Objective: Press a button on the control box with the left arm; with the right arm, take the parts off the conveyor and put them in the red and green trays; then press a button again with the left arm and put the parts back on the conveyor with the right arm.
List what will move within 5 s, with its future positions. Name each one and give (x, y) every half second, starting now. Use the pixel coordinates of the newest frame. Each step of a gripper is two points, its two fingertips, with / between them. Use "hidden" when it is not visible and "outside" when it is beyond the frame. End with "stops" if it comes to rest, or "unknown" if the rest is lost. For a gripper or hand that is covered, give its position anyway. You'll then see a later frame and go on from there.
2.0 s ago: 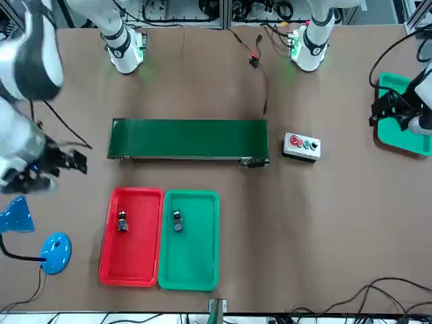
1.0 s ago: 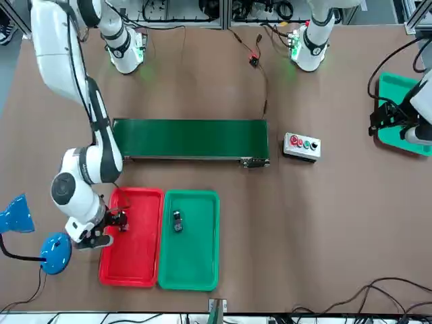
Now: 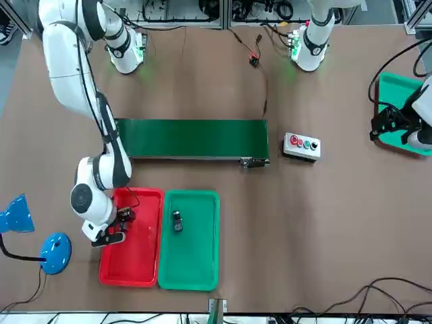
red-capped push button part: hidden (124, 219) (124, 214) (116, 195) (116, 172) (116, 149) (119, 140) (126, 140) (131, 138) (136, 138) (136, 138)
left gripper: (133, 219)/(117, 220) (130, 219)/(119, 219) (129, 213)/(120, 214) (121, 194)/(112, 195) (121, 172)/(112, 173) (121, 149)/(111, 150) (124, 140)/(115, 140) (131, 139)/(121, 140) (136, 138)/(127, 138) (141, 137)/(132, 138) (142, 136)/(130, 137)

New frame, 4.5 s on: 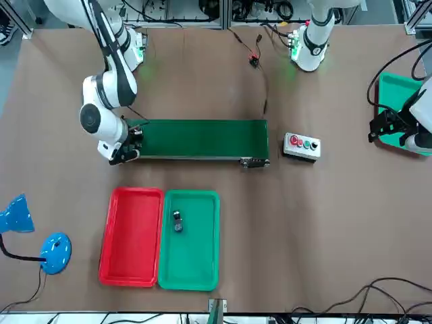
left gripper: (141, 137)/(132, 138) (142, 136)/(130, 137) (143, 135)/(129, 137) (142, 136)/(124, 138) (153, 170)/(133, 171) (174, 203)/(157, 205) (184, 215)/(167, 217) (185, 218)/(169, 220) (186, 218)/(170, 220) stops

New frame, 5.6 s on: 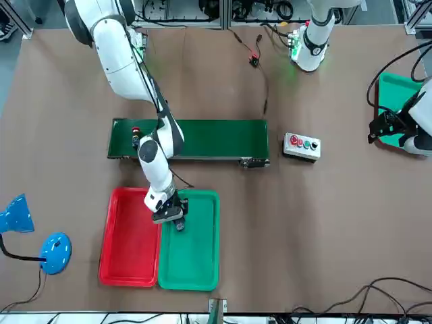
green-capped push button part: (180, 219) (180, 218) (173, 201) (167, 180) (168, 159) (170, 138) (184, 125) (198, 129) (207, 136) (213, 135) (218, 134)
left gripper: (184, 217)/(175, 217) (184, 215)/(175, 216) (178, 198)/(169, 199) (172, 177)/(163, 179) (174, 157)/(164, 158) (175, 136)/(166, 136) (188, 123)/(179, 123) (204, 127)/(194, 127) (212, 134)/(203, 133) (219, 133)/(209, 133) (223, 132)/(214, 131)

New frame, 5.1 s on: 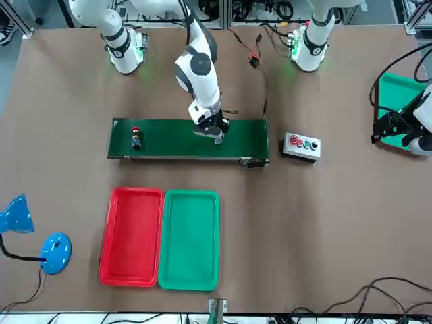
left gripper: (224, 132)/(215, 131) (224, 132)/(215, 132) (225, 133)/(215, 133) (226, 134)/(214, 134) (227, 136)/(213, 135) (223, 141)/(207, 140) (198, 161)/(178, 161) (155, 178)/(130, 177) (95, 178)/(70, 178) (65, 173)/(38, 170) (58, 165)/(28, 165)

